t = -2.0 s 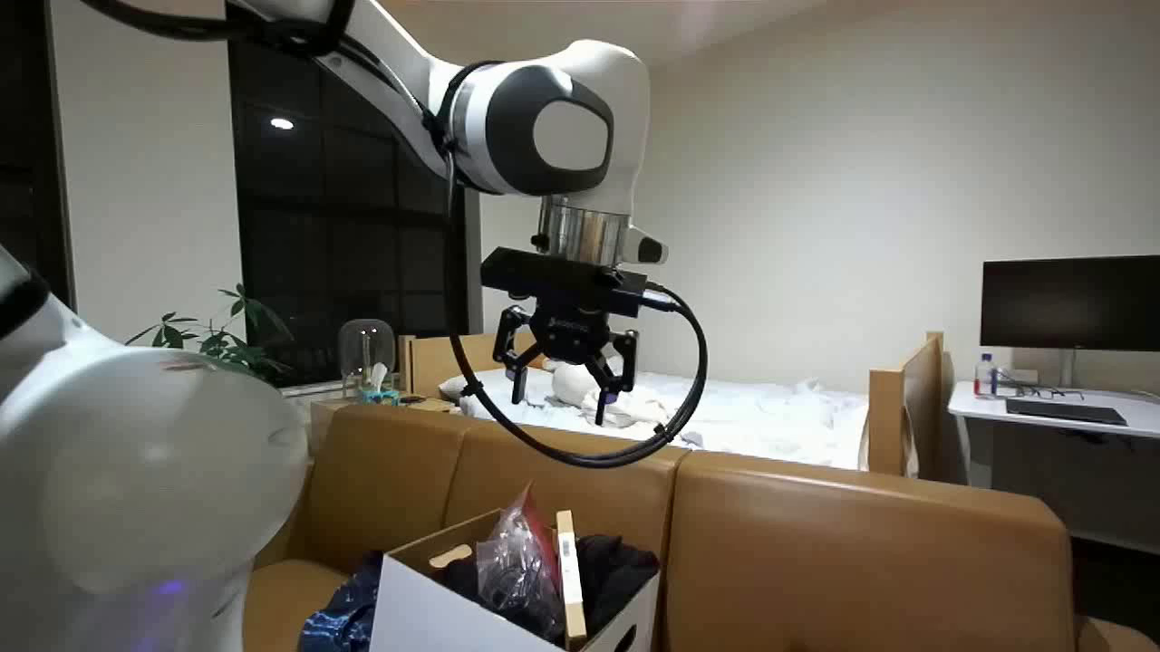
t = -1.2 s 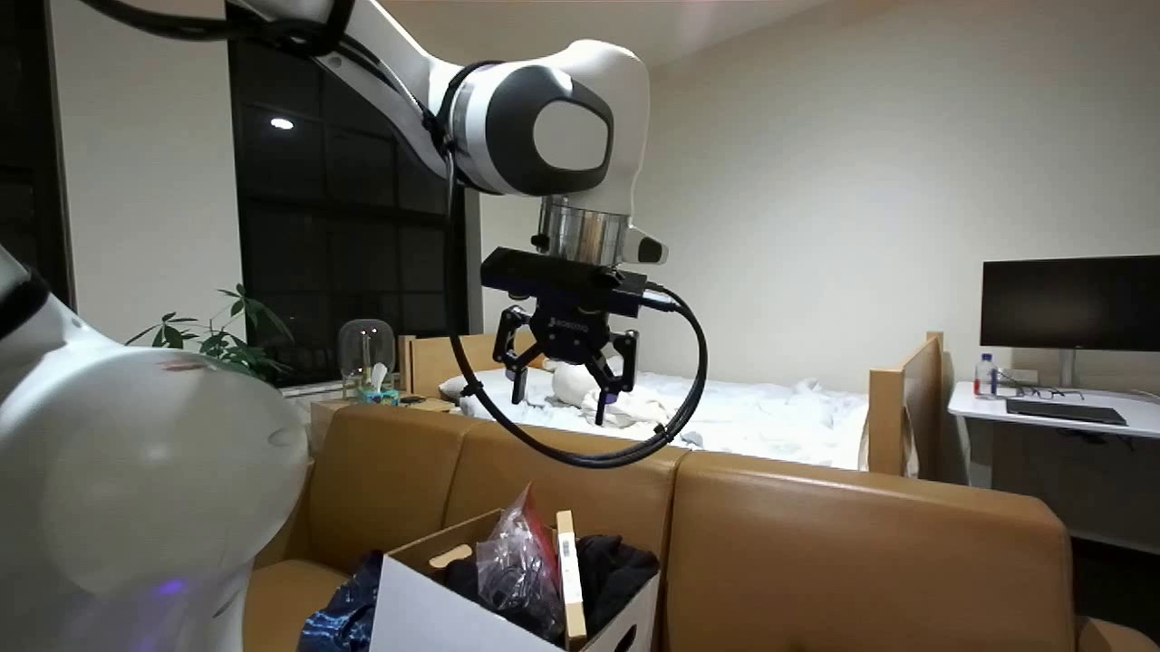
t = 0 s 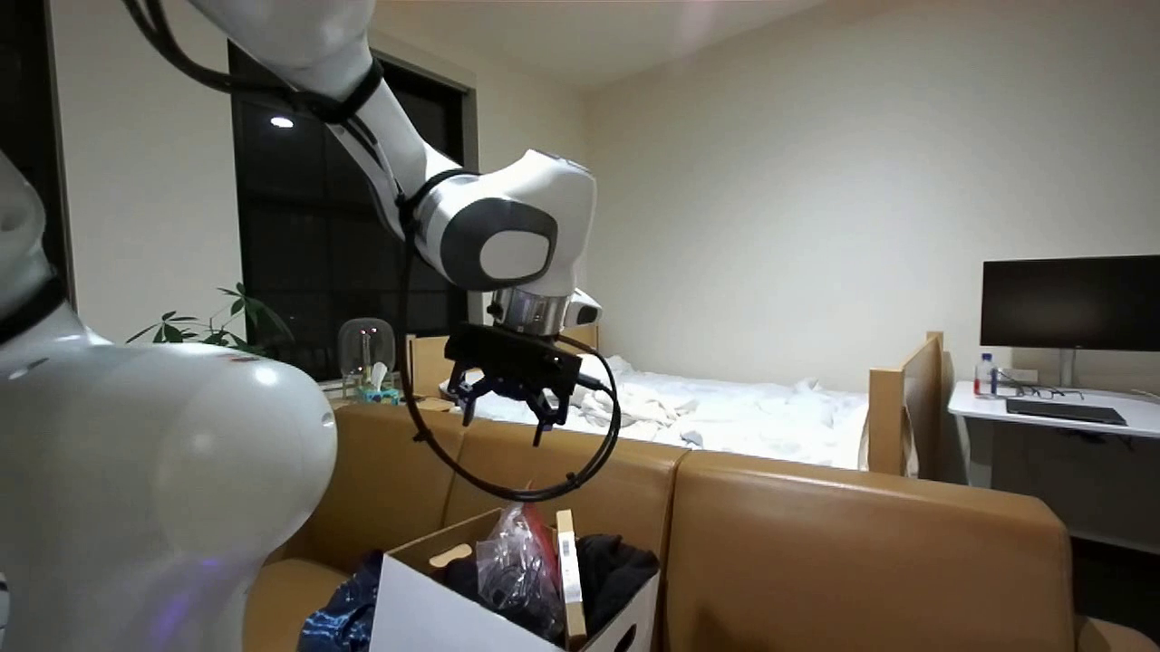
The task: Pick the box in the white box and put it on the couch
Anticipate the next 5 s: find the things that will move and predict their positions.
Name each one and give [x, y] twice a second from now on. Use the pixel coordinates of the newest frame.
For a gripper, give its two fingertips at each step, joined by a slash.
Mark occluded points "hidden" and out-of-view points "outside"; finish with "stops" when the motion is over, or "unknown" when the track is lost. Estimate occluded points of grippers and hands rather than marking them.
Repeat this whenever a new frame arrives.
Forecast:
gripper: [532, 443]/[469, 425] [526, 440]/[466, 433] [506, 458]/[446, 456] [506, 531]/[445, 538] [544, 523]/[487, 539] [552, 495]/[498, 509] [546, 535]/[493, 550] [550, 534]/[497, 549] [578, 541]/[529, 558] [585, 572]/[545, 585] [578, 582]/[561, 587]

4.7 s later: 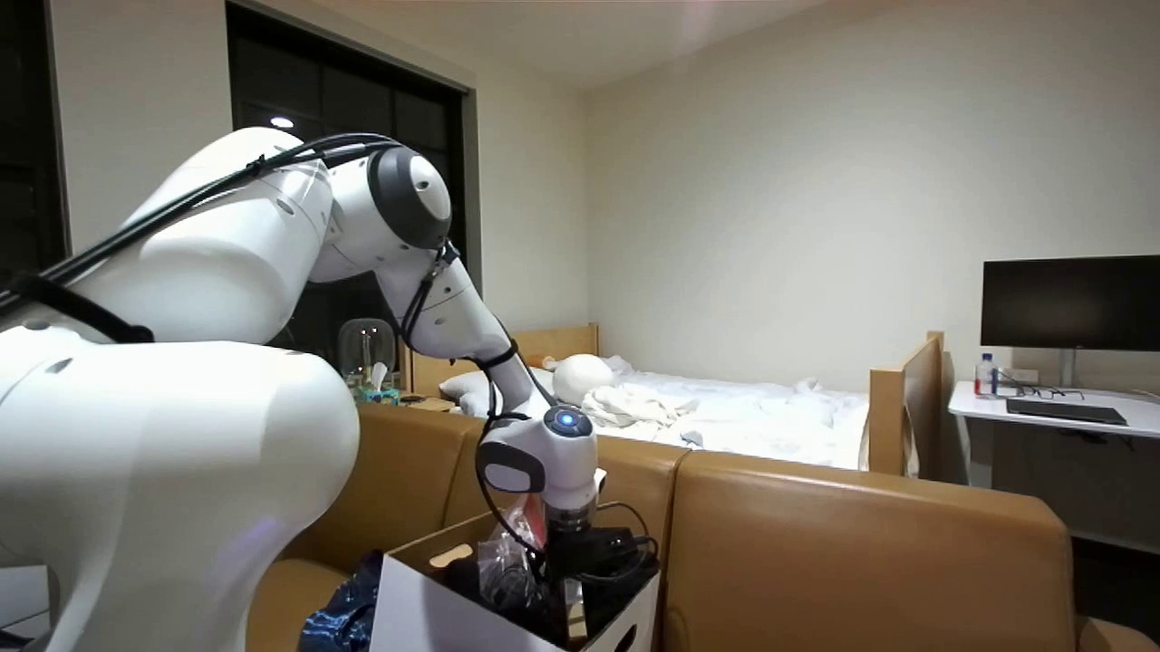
slim tan and white cardboard box: [571, 583] [577, 588] [609, 561] [683, 486] [789, 533] [903, 610] hidden hidden hidden hidden hidden
clear plastic bag with red zip: [517, 569] [518, 571] [522, 575] [531, 580] [542, 589] [553, 598] stops
gripper: [582, 580]/[551, 590] [577, 580]/[562, 585] [599, 536]/[586, 536] [681, 451]/[669, 449] [752, 461]/[737, 458] [878, 587]/[856, 580] outside outside outside outside [851, 547]/[784, 523]

